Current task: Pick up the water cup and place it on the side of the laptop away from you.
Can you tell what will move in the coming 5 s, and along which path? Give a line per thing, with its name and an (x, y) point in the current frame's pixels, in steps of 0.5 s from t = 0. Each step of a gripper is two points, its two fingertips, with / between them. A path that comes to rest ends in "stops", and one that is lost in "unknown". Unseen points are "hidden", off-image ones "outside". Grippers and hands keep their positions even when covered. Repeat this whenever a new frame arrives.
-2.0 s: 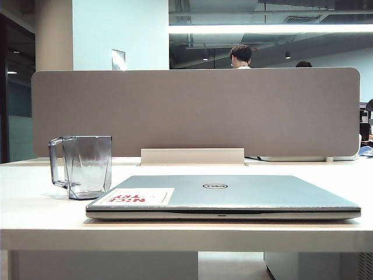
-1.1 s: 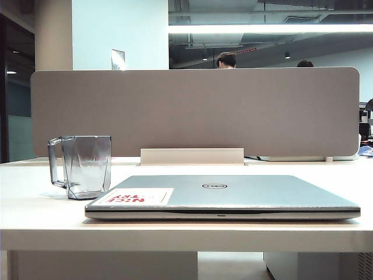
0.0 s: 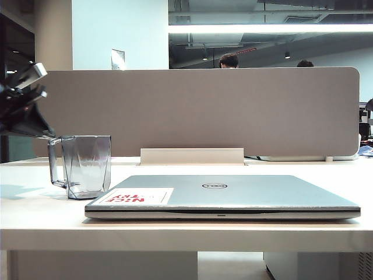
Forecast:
robot's left gripper: (55, 136)/(56, 136) (59, 144)/(60, 143) (61, 155)/(62, 154) (63, 168)/(64, 167) (32, 173)/(33, 172) (21, 153)/(40, 137) (30, 141)/(36, 123) (55, 166)/(58, 154) (60, 173)/(62, 163) (63, 166)/(63, 156) (71, 165)/(71, 158)

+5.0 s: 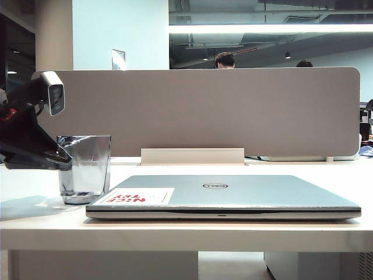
robot's left gripper: (71, 165)/(71, 158) (72, 163)/(72, 159) (63, 166)/(63, 164) (53, 115)/(53, 113) (54, 116)/(54, 116) (44, 144)/(45, 143) (49, 152)/(57, 150) (61, 165)/(69, 163) (76, 174)/(84, 174) (84, 171)/(92, 171) (90, 161)/(94, 161)

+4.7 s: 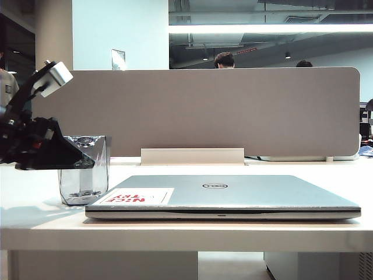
clear cup with handle: (84, 170) (81, 159) (104, 132) (159, 105) (196, 118) (202, 135) (202, 152) (205, 156) (210, 156) stops
robot's left gripper: (90, 161)/(95, 161) (93, 155)/(95, 155) (132, 101)/(133, 101) (183, 75)/(185, 75) (220, 103)/(222, 102) (224, 124)/(226, 124) (225, 142)/(227, 142) (228, 145)/(230, 145) (233, 148)/(236, 148) (229, 151)/(239, 151) (222, 150)/(232, 150)

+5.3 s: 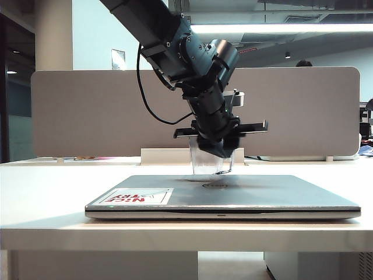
robot's left gripper: (226, 157)/(231, 157) (234, 144)/(236, 143) (245, 150)/(246, 149) (228, 88)/(229, 87) (192, 46)/(194, 46) (109, 49)/(110, 49) (34, 71)/(36, 71) outside outside outside outside

